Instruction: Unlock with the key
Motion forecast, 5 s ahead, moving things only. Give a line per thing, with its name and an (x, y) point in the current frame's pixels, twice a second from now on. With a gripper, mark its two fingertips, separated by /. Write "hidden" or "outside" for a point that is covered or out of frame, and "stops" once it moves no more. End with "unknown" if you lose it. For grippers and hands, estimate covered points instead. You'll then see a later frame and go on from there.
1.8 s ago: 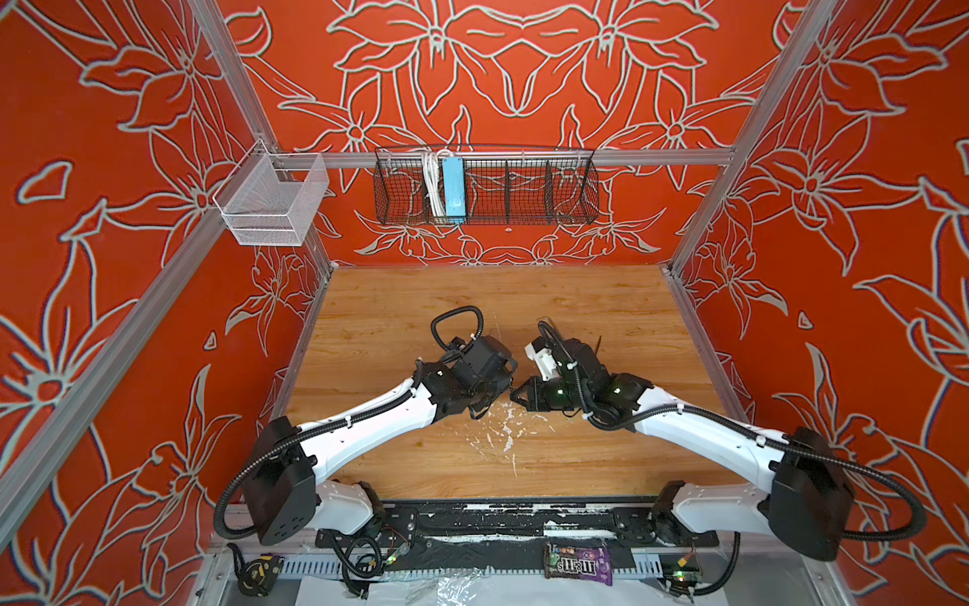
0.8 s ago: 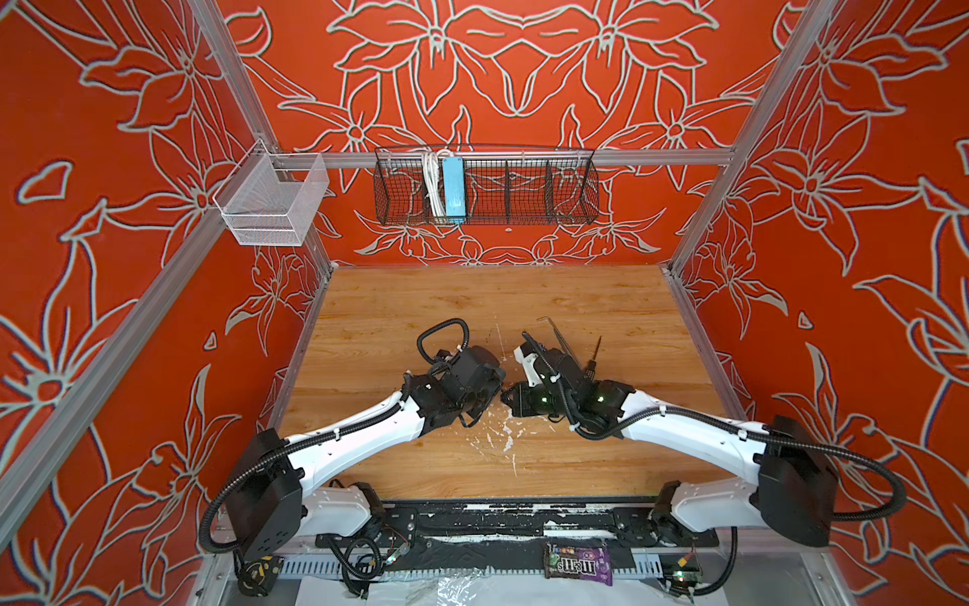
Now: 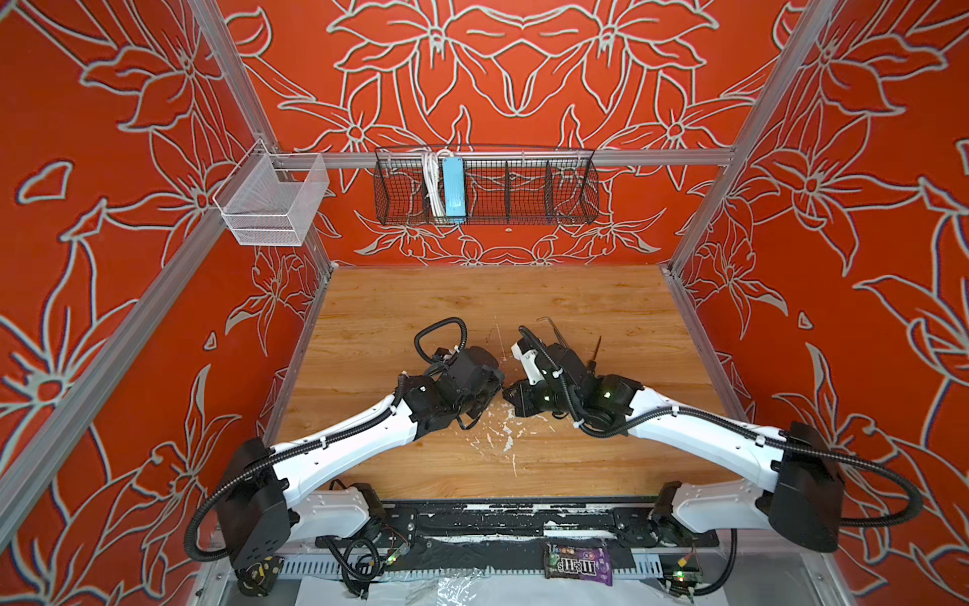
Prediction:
robot's left gripper: (494, 386)/(501, 376) (497, 384)/(503, 374) (488, 383)/(495, 373) (492, 382)/(499, 372) (492, 376)/(500, 368) (492, 374)/(500, 365) (495, 374)/(502, 365) (496, 375)/(504, 366) (495, 368)/(503, 360) stops
robot's right gripper: (504, 393)/(505, 393) (503, 389)/(503, 389) (493, 387)/(493, 387) (496, 385)/(496, 385) (498, 396)/(507, 391) (503, 383)/(508, 382) (502, 381)/(502, 381) (503, 381)/(503, 381) (507, 384)/(514, 381) (510, 375)/(518, 375) (506, 373)/(512, 373)

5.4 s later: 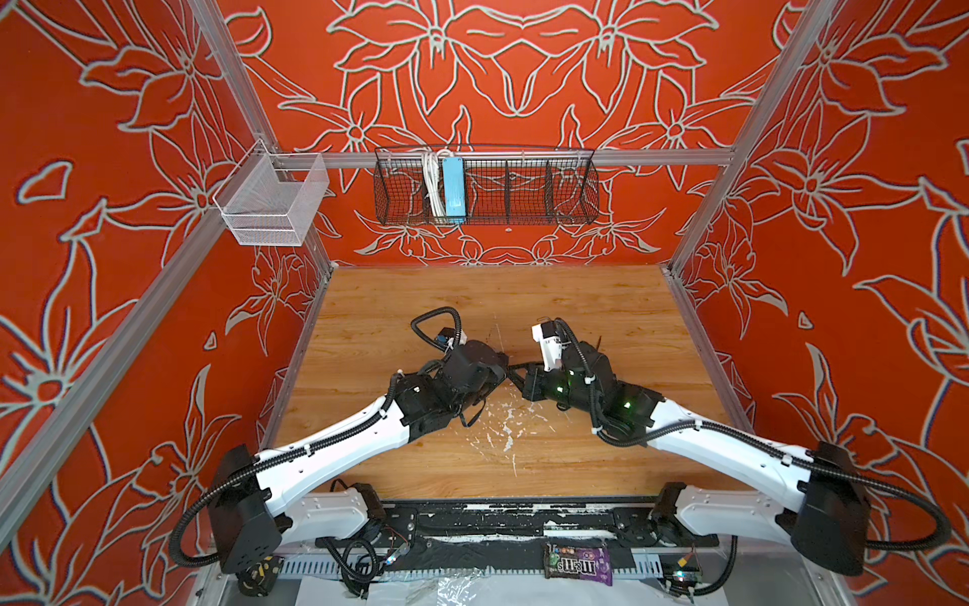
robot's left gripper: (498, 365)/(506, 357) (500, 364)/(508, 355) (508, 354)/(514, 345) (513, 351)/(518, 342) (510, 352)/(518, 344) (497, 350)/(508, 349) (495, 369)/(505, 374) stops
robot's right gripper: (505, 369)/(508, 369) (505, 367)/(505, 367) (511, 357)/(511, 357) (515, 354)/(516, 354) (521, 359)/(524, 360) (530, 372)/(539, 373) (522, 370)/(533, 369) (506, 356)/(520, 353) (504, 352)/(519, 348) (506, 350)/(522, 345) (515, 356)/(530, 351)

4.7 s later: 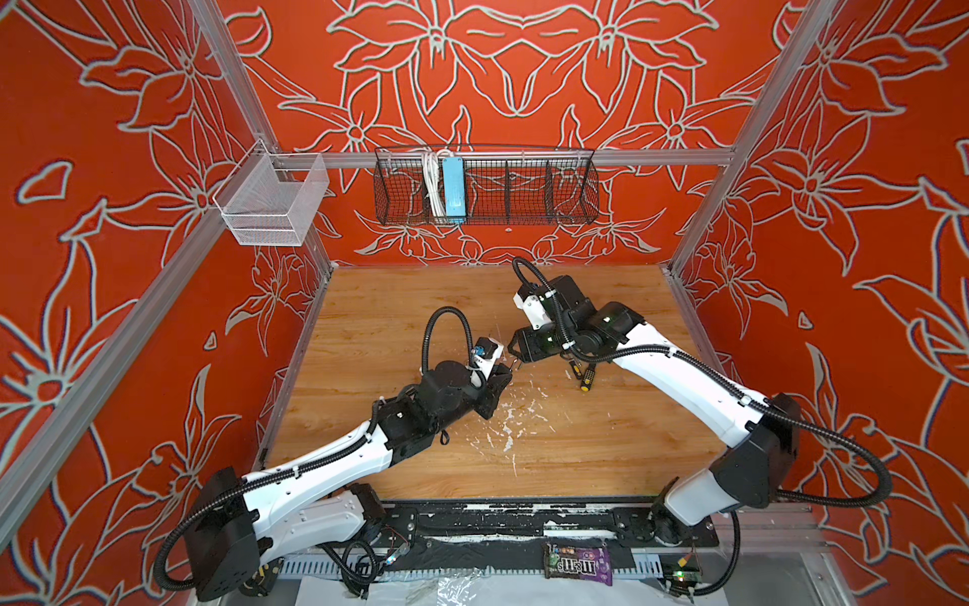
robot's left gripper: (500, 368)/(510, 376) (499, 367)/(509, 375) (501, 363)/(511, 369) (492, 368)/(504, 371) (506, 372)/(518, 371) (504, 373)/(515, 371) (500, 376)/(511, 375) (500, 381)/(511, 380) (500, 382)/(513, 381) (495, 383)/(521, 380) (444, 343)/(480, 331)
robot's right gripper: (508, 350)/(524, 345) (516, 358)/(531, 354) (528, 365)/(542, 361) (552, 374)/(566, 372) (563, 390)/(584, 394) (561, 386)/(589, 393) (557, 385)/(585, 392) (555, 385)/(583, 392) (556, 385)/(583, 392) (555, 385)/(582, 392) (587, 353)/(621, 359)

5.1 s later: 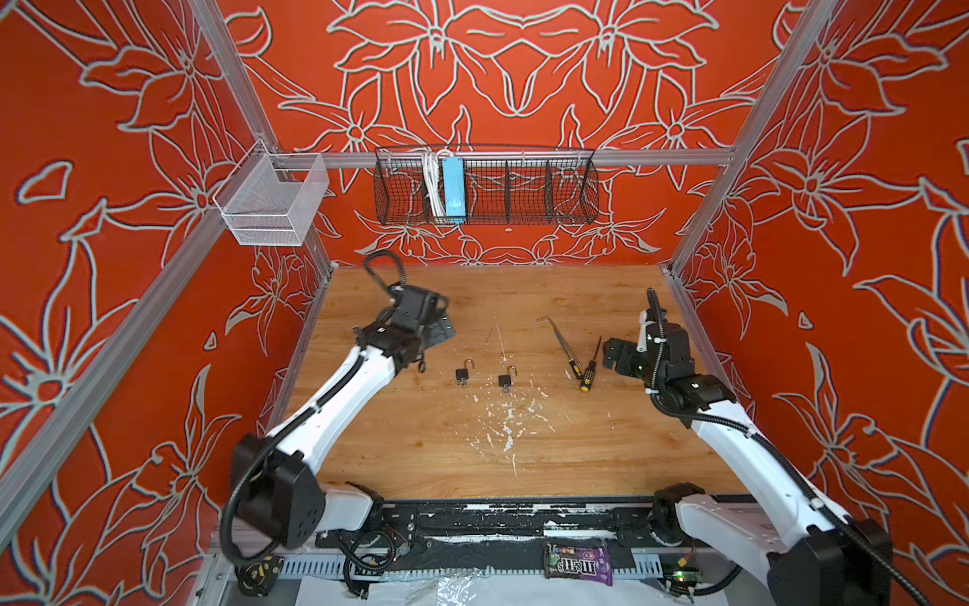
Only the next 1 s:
robot's left gripper: (409, 338)/(445, 322) (350, 381)/(386, 368) (372, 369)/(407, 365)
robot's right gripper: (606, 345)/(642, 353) (632, 361)/(669, 371) (615, 361)/(650, 363)

